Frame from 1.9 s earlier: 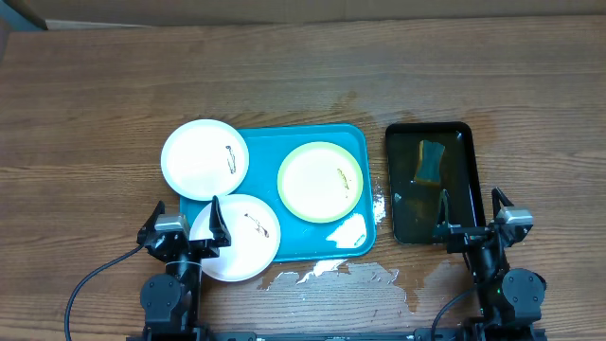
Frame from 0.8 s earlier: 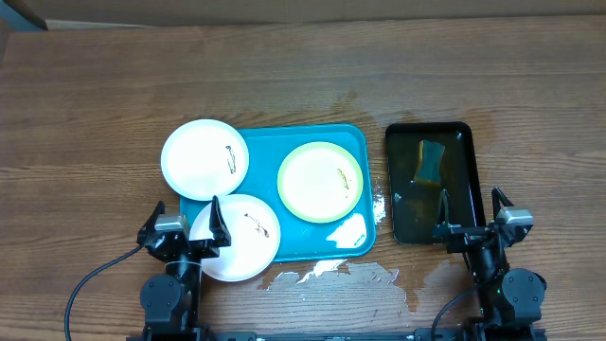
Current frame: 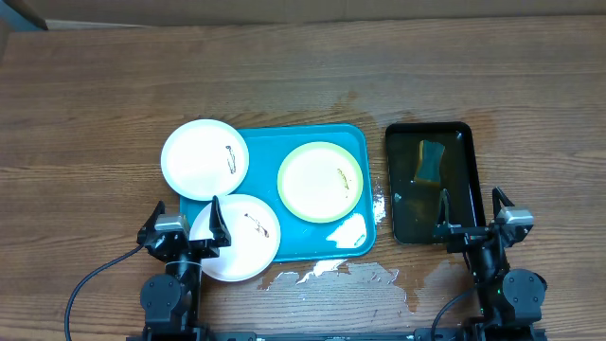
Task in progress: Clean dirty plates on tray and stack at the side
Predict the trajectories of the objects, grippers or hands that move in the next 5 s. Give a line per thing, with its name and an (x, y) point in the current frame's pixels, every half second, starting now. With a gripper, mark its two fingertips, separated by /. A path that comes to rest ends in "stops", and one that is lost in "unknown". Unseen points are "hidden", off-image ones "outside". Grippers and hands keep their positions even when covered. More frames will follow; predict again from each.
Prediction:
green and yellow sponge: (429, 163) (429, 163) (429, 163) (429, 163) (429, 163) (428, 164) (428, 166) (427, 169) (426, 171) (420, 176) (419, 175)
robot's right gripper: (442, 193)/(491, 190) (438, 197)/(484, 193) (452, 159)/(505, 169) (423, 135)/(463, 145) (419, 141)/(450, 148) (419, 145)/(448, 152) (421, 154)/(441, 159) (418, 158)/(440, 164) (418, 175)/(443, 182) (406, 192)/(417, 194) (408, 182)/(433, 188)

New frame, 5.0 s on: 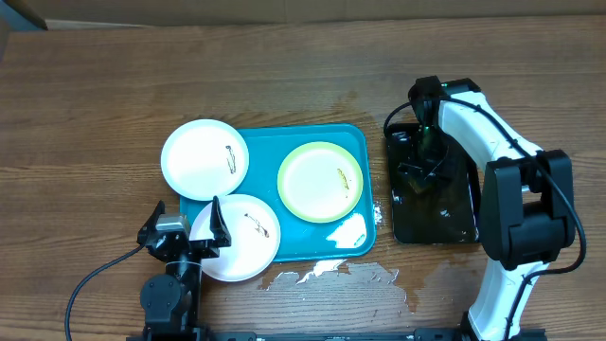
robot's left gripper: (164, 203)/(214, 198) (164, 203)/(214, 198) (164, 203)/(214, 198) (164, 203)/(214, 198) (164, 203)/(214, 198) (164, 203)/(214, 198) (166, 202)/(215, 198) (161, 201)/(214, 199) (175, 170)/(227, 165) (231, 180)/(264, 175) (265, 174)/(283, 172)
robot's right gripper: (408, 182)/(433, 188) (407, 170)/(428, 178) (414, 186)/(432, 189) (411, 175)/(443, 178) (414, 179)/(436, 186) (407, 171)/(432, 176) (407, 165)/(429, 169) (414, 166)/(421, 167) (398, 154)/(434, 160) (411, 153)/(423, 155) (399, 152)/(436, 158)

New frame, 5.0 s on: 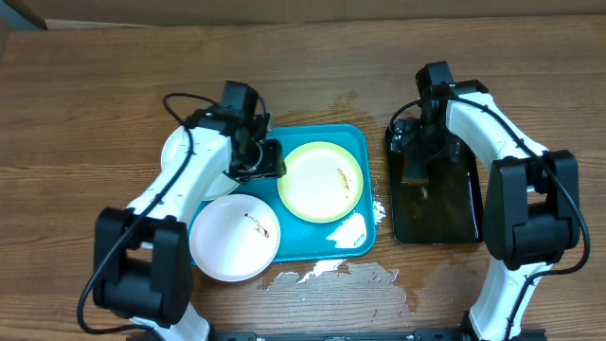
green and yellow sponge: (416, 164) (416, 164) (416, 164) (416, 164) (417, 165) (429, 174) (430, 175) (428, 176) (430, 164) (409, 157) (356, 160)
light green plate: (320, 182) (320, 182) (322, 180) (326, 174) (326, 174) (326, 174) (326, 174) (326, 170) (326, 170) (326, 166) (326, 165)
robot's left gripper: (265, 174)/(283, 172) (274, 178)/(288, 176) (278, 186)/(289, 184) (285, 179)/(285, 179) stops
robot's right gripper: (399, 152)/(436, 158) (397, 153)/(439, 160) (399, 156)/(439, 163) (400, 159)/(439, 165) (408, 164)/(433, 168) (420, 174)/(442, 179) (415, 168)/(440, 174) (428, 172)/(428, 172) (433, 156)/(433, 156) (412, 157)/(412, 157) (348, 158)/(348, 158)

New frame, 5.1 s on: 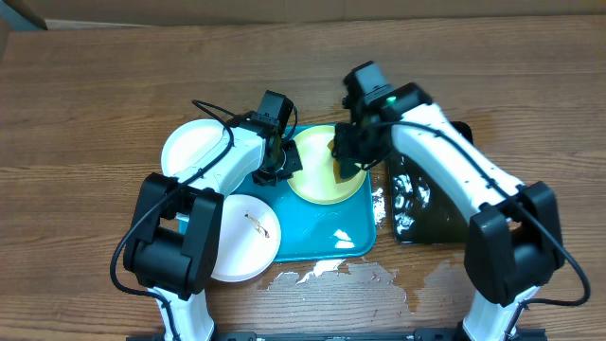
green and yellow sponge: (344, 161) (350, 159) (349, 163) (348, 167) (347, 173) (347, 176) (344, 169) (341, 159) (336, 148) (326, 140) (313, 136)
robot's right gripper: (345, 159)/(345, 159) (351, 153)/(351, 153) (339, 158)/(362, 158) (335, 168)/(361, 165) (338, 179)/(354, 178) (353, 184)/(353, 184) (349, 178)/(349, 178) (342, 165)/(342, 165) (342, 157)/(342, 157) (335, 147)/(336, 147) (321, 148)/(321, 148)

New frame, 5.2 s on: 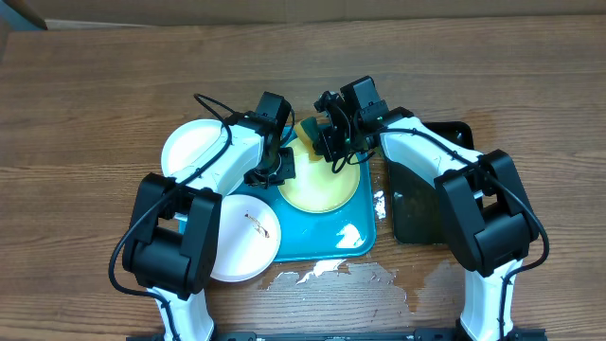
green and yellow sponge: (308, 135) (305, 136) (304, 135) (316, 133) (337, 130) (401, 136) (416, 144) (431, 152) (434, 161) (429, 171) (429, 174)
light green plate: (318, 172) (318, 172) (318, 172) (319, 173) (319, 175) (315, 183) (313, 177) (310, 172) (309, 166) (310, 159) (313, 144)
robot's left gripper: (277, 182)/(277, 182) (277, 182)/(277, 182) (277, 182)/(277, 182) (277, 182)/(277, 182) (277, 182)/(277, 182) (273, 186)/(274, 186) (273, 172)/(273, 172) (272, 172)/(272, 172) (269, 159)/(269, 159) (268, 157)/(268, 157) (270, 144)/(270, 144)
robot's right gripper: (318, 148)/(318, 148) (316, 146)/(316, 146) (311, 146)/(311, 146) (321, 147)/(321, 147) (347, 142)/(347, 142) (410, 151)/(410, 151) (439, 159)/(439, 159) (441, 162)/(441, 163) (435, 170)/(435, 170) (428, 176)/(441, 180) (427, 170)/(468, 183)

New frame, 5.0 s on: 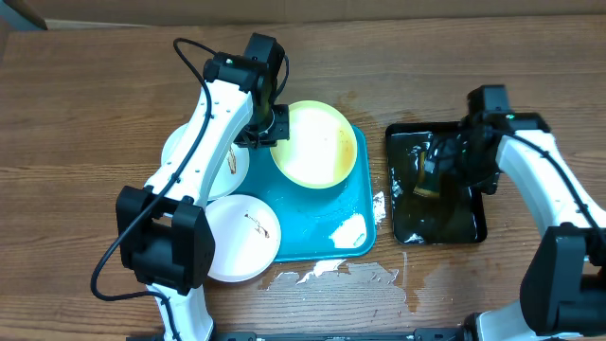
light green plate: (313, 144) (352, 137) (392, 131) (421, 127) (443, 125) (440, 137) (436, 147) (438, 154) (443, 159) (451, 161) (448, 160)
robot's left gripper: (270, 144)/(270, 144) (297, 125)/(297, 125) (347, 120)/(347, 120) (376, 108)/(376, 108) (396, 107)/(396, 107) (396, 124)/(396, 124) (390, 131)/(390, 131) (399, 138)/(400, 138) (397, 133)/(397, 133) (425, 152)/(425, 152) (421, 148)/(421, 148)
robot's right gripper: (427, 170)/(468, 183) (465, 164)/(505, 187) (489, 166)/(529, 193) (489, 166)/(529, 193) (489, 166)/(529, 193) (489, 166)/(529, 193) (492, 161)/(533, 188) (551, 168)/(596, 197) (586, 185)/outside stops

